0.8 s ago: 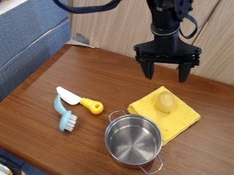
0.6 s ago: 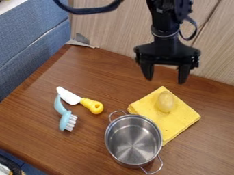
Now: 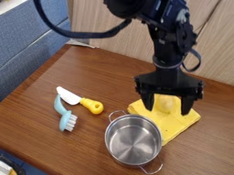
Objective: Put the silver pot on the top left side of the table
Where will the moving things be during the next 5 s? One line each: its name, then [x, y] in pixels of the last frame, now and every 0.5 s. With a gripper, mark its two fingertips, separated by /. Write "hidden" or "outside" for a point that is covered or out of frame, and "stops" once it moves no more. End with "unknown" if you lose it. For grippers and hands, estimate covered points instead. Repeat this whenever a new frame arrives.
silver pot: [133, 141] [133, 141] [133, 141] [136, 142] [134, 140] [127, 131] [114, 98] [107, 71] [101, 67] [96, 64] [97, 65]
black robot gripper: [150, 110]/[184, 115] [144, 133]/[178, 137] [149, 143]/[179, 146] [157, 147]/[170, 149] [157, 147]/[164, 149] [149, 132]/[155, 134] [135, 94]/[141, 95] [124, 67]/[130, 68] [118, 63]/[123, 64] [112, 60]/[118, 61] [113, 61]/[120, 62]

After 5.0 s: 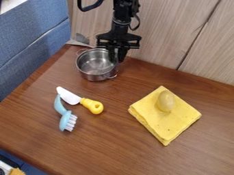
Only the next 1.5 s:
black robot gripper: [113, 61]/[120, 62] [106, 62]/[127, 62] [105, 54]/[128, 53] [103, 46]/[128, 43]

